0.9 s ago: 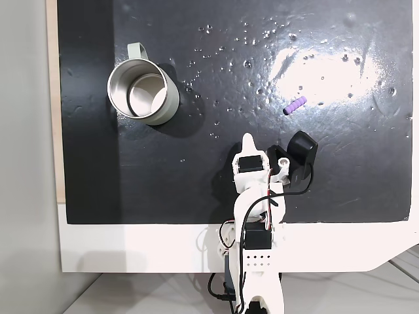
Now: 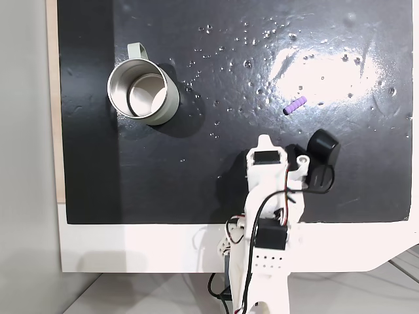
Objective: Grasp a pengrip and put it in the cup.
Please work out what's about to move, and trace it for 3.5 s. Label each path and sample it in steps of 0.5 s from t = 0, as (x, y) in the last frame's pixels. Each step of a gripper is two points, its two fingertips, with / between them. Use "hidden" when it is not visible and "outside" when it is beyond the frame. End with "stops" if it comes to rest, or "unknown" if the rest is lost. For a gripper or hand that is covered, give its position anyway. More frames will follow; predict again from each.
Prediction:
gripper: (262, 135)/(262, 135) (280, 119)/(298, 116) (294, 110)/(316, 106) (294, 111)/(309, 107) (291, 112)/(292, 112) (223, 90)/(224, 90) (142, 90)/(143, 89) (133, 86)/(144, 77)

